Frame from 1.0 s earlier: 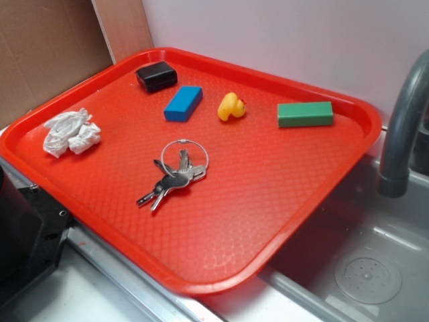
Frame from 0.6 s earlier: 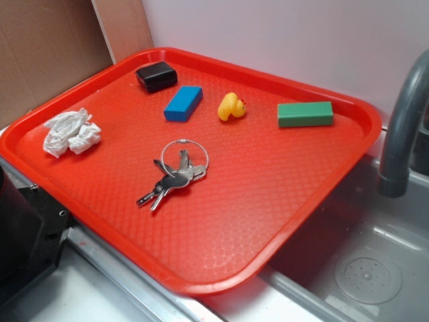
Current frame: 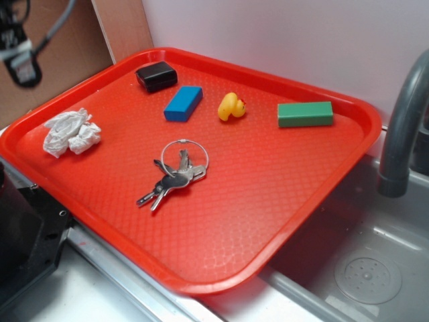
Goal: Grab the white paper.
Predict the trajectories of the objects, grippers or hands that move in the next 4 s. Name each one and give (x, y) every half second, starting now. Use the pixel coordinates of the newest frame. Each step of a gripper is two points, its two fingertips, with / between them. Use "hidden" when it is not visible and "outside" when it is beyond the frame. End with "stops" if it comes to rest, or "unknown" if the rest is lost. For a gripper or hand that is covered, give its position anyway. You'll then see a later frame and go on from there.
crumpled white paper: (71, 132) (72, 132) (78, 132) (77, 129) (71, 128) (75, 137) (79, 137) (80, 129) (73, 98)
robot's right gripper: (28, 59)/(39, 75) (56, 125)/(62, 146) (66, 131)/(71, 146) (59, 122)/(61, 129) (47, 99)/(51, 113) (59, 106)/(65, 132) (90, 127)/(94, 149) (88, 131)/(90, 144) (72, 89)/(78, 98)

